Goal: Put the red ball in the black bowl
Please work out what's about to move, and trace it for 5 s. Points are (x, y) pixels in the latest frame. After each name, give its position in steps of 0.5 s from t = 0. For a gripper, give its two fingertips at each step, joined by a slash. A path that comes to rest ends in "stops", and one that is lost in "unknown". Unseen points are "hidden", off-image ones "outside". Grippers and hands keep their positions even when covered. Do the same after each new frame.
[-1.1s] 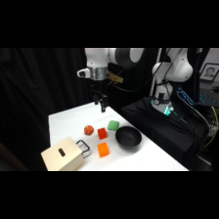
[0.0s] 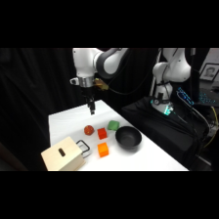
red ball: (89, 130) (89, 130) (89, 130) (89, 130) (89, 130) (89, 130) (90, 127) (91, 122) (96, 120) (105, 121) (114, 121)
black robot gripper: (93, 114)/(89, 107) (92, 121)/(88, 113) (90, 127)/(87, 119) (89, 133)/(87, 125) (89, 132)/(87, 126) (89, 132)/(88, 127) (90, 129)/(88, 125) (91, 124)/(90, 121) (97, 122)/(95, 119) (106, 122)/(103, 119) (116, 122)/(112, 119)

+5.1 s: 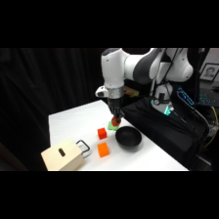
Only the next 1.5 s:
red ball: (116, 121) (121, 127) (125, 133) (129, 137)
black robot gripper: (118, 122)/(114, 119) (124, 125)/(119, 122) (130, 129)/(123, 124) (134, 131)/(127, 126)

